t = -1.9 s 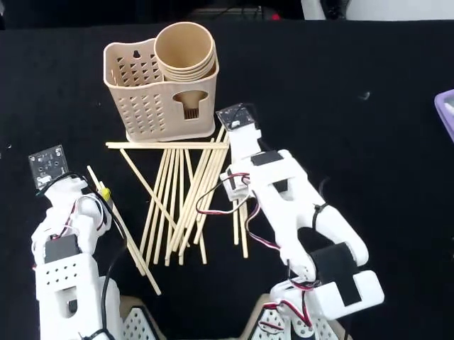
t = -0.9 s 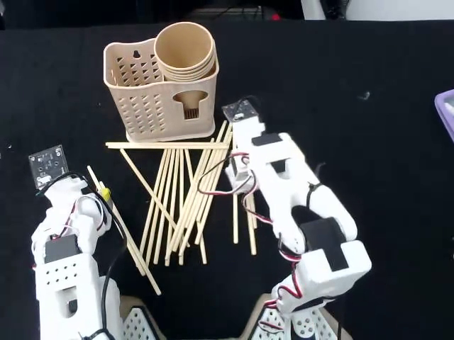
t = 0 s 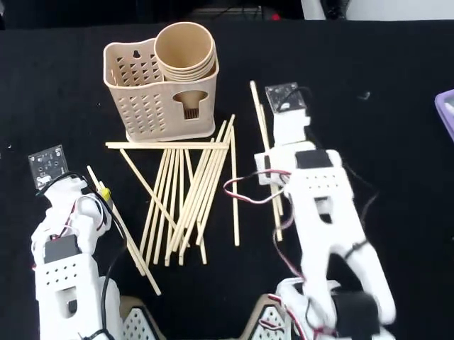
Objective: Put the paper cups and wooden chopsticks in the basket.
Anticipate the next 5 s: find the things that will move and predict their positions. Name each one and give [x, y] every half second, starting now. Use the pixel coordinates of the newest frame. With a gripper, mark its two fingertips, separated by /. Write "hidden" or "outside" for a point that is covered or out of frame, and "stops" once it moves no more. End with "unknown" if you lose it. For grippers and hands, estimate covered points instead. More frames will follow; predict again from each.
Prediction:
wooden chopstick: [266, 161] [273, 115] [220, 84] [167, 53] [151, 52] [144, 59] [145, 68] [145, 73] stops
wooden chopstick: [271, 160] [277, 125] [224, 93] [171, 61] [158, 58] [155, 63] [156, 69] [160, 71] stops
wooden chopstick: [206, 174] [206, 174] [206, 174] [206, 174] [206, 174] [206, 174] [206, 174] [206, 174] [206, 174] [225, 176] [249, 179]
wooden chopstick: [201, 195] [201, 195] [201, 195] [201, 195] [201, 195] [201, 195] [201, 195] [201, 195] [201, 195] [223, 195] [251, 195]
wooden chopstick: [190, 198] [190, 198] [190, 198] [190, 198] [190, 198] [190, 198] [190, 198] [190, 198] [190, 198] [193, 203] [196, 208]
wooden chopstick: [194, 195] [194, 195] [194, 195] [194, 195] [194, 195] [194, 195] [194, 195] [194, 195] [194, 195] [197, 201] [199, 208]
wooden chopstick: [155, 198] [155, 198] [155, 198] [155, 198] [155, 198] [155, 198] [155, 198] [155, 198] [155, 198] [151, 199] [146, 201]
right gripper: [266, 170]/[275, 169] [272, 130]/[280, 127] [211, 71]/[220, 70] [150, 12]/[159, 12] [133, 10]/[145, 8] [128, 22]/[143, 19] [129, 33]/[150, 28] [178, 152]/[196, 145] [191, 186]/[206, 179] [215, 190]/[229, 184] [244, 193]/[257, 187]

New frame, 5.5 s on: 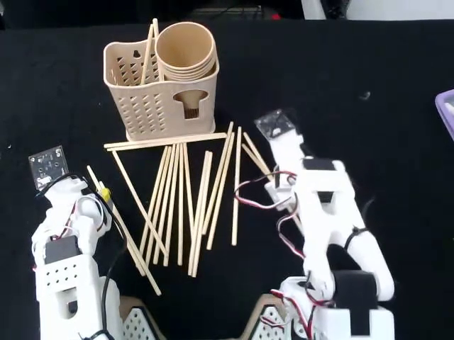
wooden chopstick: [274, 183] [270, 186] [267, 186] [265, 188] [265, 188] [259, 185] [285, 170] [266, 95] [187, 39] [142, 42] [134, 58]
wooden chopstick: [278, 194] [271, 196] [269, 198] [268, 201] [268, 201] [262, 198] [287, 183] [268, 108] [189, 47] [144, 46] [137, 61]
right gripper: [274, 195]/[285, 191] [264, 195]/[278, 190] [263, 187]/[277, 182] [260, 189]/[277, 183] [251, 203]/[269, 195] [255, 192]/[265, 188] [280, 176]/[290, 173] [261, 108]/[273, 106] [173, 30]/[189, 26] [125, 10]/[144, 4] [123, 18]/[145, 11]

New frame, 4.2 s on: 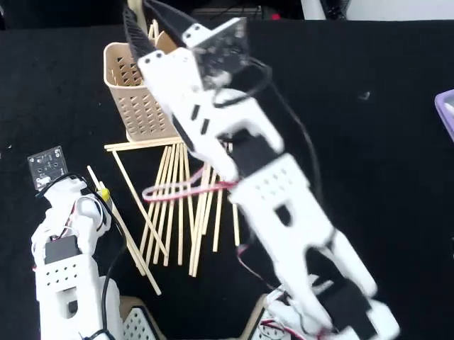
wooden chopstick: [147, 32] [139, 48] [130, 65] [126, 74] stops
wooden chopstick: [149, 38] [141, 52] [134, 66] [129, 75] stops
wooden chopstick: [199, 213] [199, 213] [199, 213] [199, 213] [199, 213] [199, 213] [201, 213] [201, 214] [198, 215] [210, 220] [210, 220]
wooden chopstick: [202, 215] [202, 215] [202, 215] [202, 215] [202, 215] [203, 215] [205, 215] [205, 218] [203, 224] [218, 234] [218, 234]
right gripper: [126, 6]/[144, 1] [124, 14]/[145, 7] [122, 21]/[146, 13] [141, 72]/[164, 63] [185, 157]/[203, 150] [202, 183]/[219, 177] [201, 179]/[216, 174] [199, 180]/[212, 175] [194, 190]/[206, 184] [201, 206]/[212, 200] [192, 215]/[206, 206]

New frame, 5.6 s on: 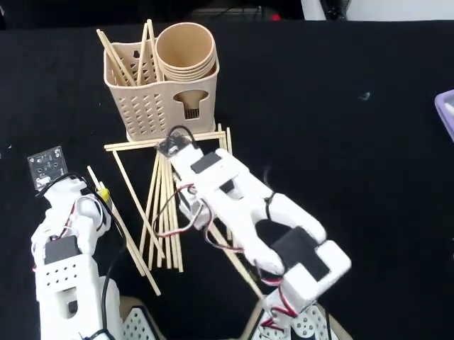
wooden chopstick: [220, 230] [224, 214] [231, 215] [234, 213] [237, 212] [241, 212] [251, 205] [264, 190] [265, 199] [262, 199] [259, 200]
wooden chopstick: [222, 241] [214, 226] stops
wooden chopstick: [224, 181] [224, 181] [224, 181] [224, 181] [224, 182] [227, 185] [238, 186] [263, 189] [269, 197] [267, 197] [264, 198]
wooden chopstick: [229, 193] [229, 193] [229, 193] [229, 193] [229, 193] [232, 194] [246, 196] [273, 196] [273, 203] [271, 204] [270, 206]
wooden chopstick: [233, 186] [233, 186] [233, 186] [233, 186] [233, 187] [235, 190] [250, 194] [276, 194] [275, 200] [272, 201] [269, 202]
right gripper: [198, 212]/[208, 206] [199, 194]/[216, 186] [218, 183]/[233, 177] [220, 190]/[236, 184] [223, 197]/[238, 191] [228, 204]/[240, 199] [244, 202]/[255, 197] [268, 202]/[279, 197] [269, 209]/[280, 202] stops

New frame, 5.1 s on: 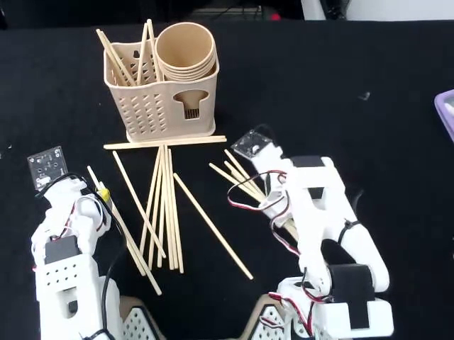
wooden chopstick: [259, 200] [254, 209] [251, 215] [251, 215] [253, 216] [255, 217] [255, 217] [253, 219] [249, 222] [239, 205] [197, 127]
wooden chopstick: [270, 206] [270, 213] [271, 217] [271, 218] [271, 222] [271, 226] [271, 226] [269, 229] [263, 231] [252, 213] [205, 136]
right gripper: [268, 210]/[278, 203] [260, 215]/[273, 206] [255, 218]/[269, 208] [254, 216]/[269, 207] [247, 218]/[262, 208] [240, 220]/[256, 210] [244, 218]/[259, 208] [243, 225]/[257, 215] [241, 225]/[251, 217] [237, 209]/[245, 202] [196, 137]/[207, 131]

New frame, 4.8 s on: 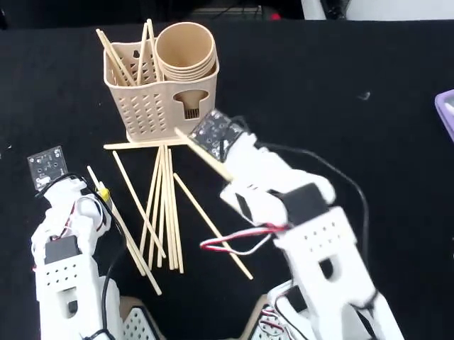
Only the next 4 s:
wooden chopstick: [229, 178] [148, 51] [110, 30] [106, 46] [118, 74] stops
wooden chopstick: [262, 198] [262, 198] [262, 198] [262, 198] [262, 198] [262, 198] [263, 195] [269, 179] [275, 163]
wooden chopstick: [240, 187] [153, 60] [115, 35] [113, 49] [132, 74] stops
wooden chopstick: [265, 208] [265, 208] [265, 208] [265, 208] [265, 208] [265, 208] [267, 205] [274, 190] [282, 176]
right gripper: [231, 188]/[240, 181] [144, 62]/[157, 56] [86, 9]/[101, 2] [88, 9]/[108, 3] [132, 16]/[159, 14] [224, 100]/[246, 93] [256, 200]/[273, 190] [266, 189]/[280, 180] [277, 177]/[287, 171]

